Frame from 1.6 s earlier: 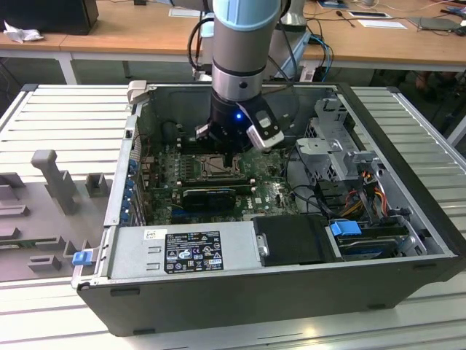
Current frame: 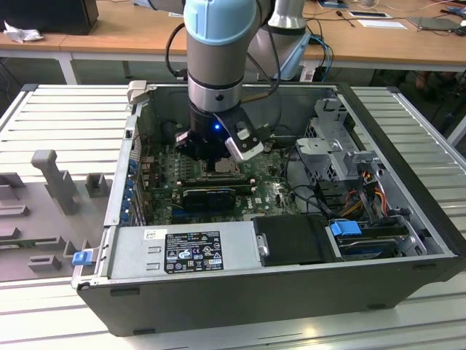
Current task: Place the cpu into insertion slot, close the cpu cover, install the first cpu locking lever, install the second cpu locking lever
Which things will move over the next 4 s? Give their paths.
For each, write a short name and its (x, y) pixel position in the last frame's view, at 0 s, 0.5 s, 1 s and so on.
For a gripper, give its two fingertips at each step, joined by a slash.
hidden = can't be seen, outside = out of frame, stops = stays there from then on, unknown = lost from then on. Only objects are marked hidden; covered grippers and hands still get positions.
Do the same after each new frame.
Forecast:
gripper: (210, 170)/(210, 170) (208, 174)/(208, 174) (205, 175)/(205, 175) (205, 176)/(204, 176) (202, 176)/(202, 176) stops

